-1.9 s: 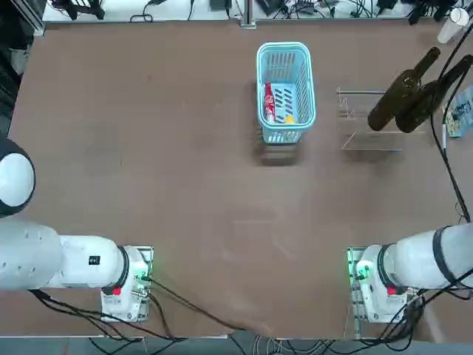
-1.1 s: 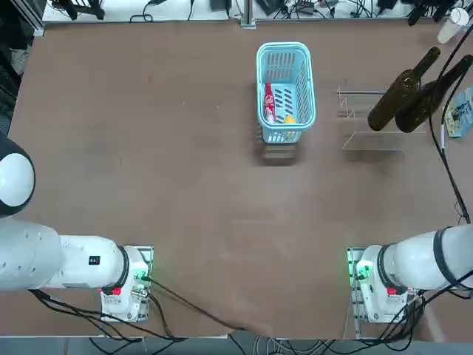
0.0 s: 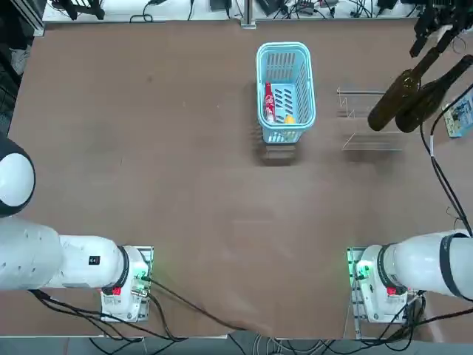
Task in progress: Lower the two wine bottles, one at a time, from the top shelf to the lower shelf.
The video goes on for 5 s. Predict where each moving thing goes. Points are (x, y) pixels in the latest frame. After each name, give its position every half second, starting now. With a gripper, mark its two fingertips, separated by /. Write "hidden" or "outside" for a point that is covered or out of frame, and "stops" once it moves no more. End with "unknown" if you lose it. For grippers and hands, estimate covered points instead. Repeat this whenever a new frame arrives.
slim brown wine bottle: (401, 92) (401, 92) (401, 92) (400, 90) (399, 89) (394, 72) (384, 55) (375, 53) (371, 60) (370, 67) (371, 70)
right gripper: (413, 55)/(439, 51) (415, 62)/(439, 58) (415, 65)/(437, 63) (417, 63)/(435, 62) (419, 62)/(433, 60) (415, 40)/(427, 39) (404, 21)/(415, 21) (392, 20)/(403, 20) (386, 28)/(397, 28) (384, 36)/(395, 35) (384, 40)/(396, 38)

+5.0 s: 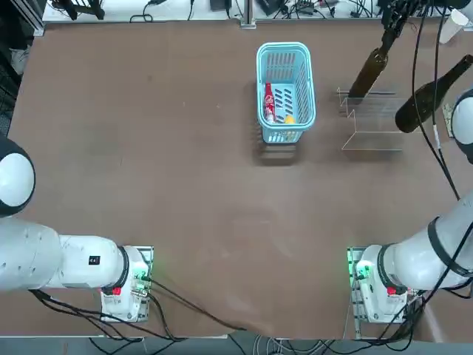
right gripper: (384, 40)/(396, 38) (383, 35)/(403, 25) (399, 19)/(421, 15) (432, 33)/(455, 37) (450, 46)/(472, 54) (455, 61)/(472, 65) (453, 65)/(472, 67) (452, 69)/(470, 70) (452, 71)/(469, 71) (453, 70)/(467, 72) (454, 64)/(468, 66)

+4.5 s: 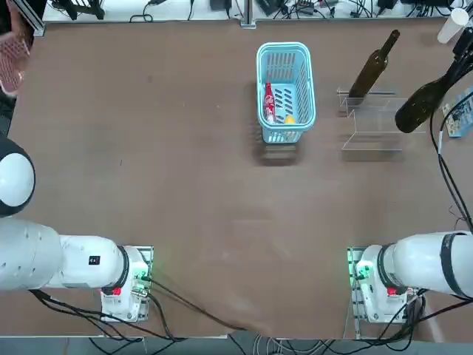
wide dark green wine bottle: (429, 98) (428, 95) (427, 91) (424, 78) (417, 56) (409, 56) (404, 63) (402, 68) (400, 71) stops
right gripper: (453, 70)/(467, 72) (454, 64)/(468, 66) (455, 59)/(469, 61) (452, 45)/(464, 47) (443, 22)/(454, 24) (432, 22)/(443, 23) (425, 29)/(436, 29) (421, 35)/(432, 36) (419, 38)/(430, 39) (417, 40)/(429, 41) (420, 36)/(437, 26)

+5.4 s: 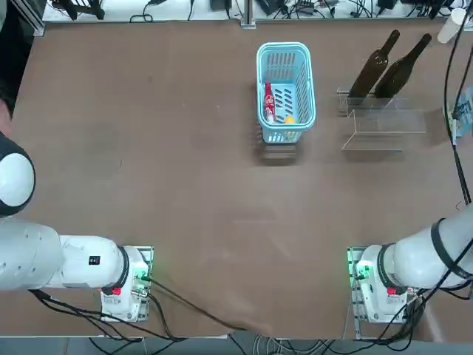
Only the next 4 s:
right gripper: (432, 18)/(449, 9) outside outside outside outside outside outside (406, 10)/(432, 8) (404, 11)/(430, 9)

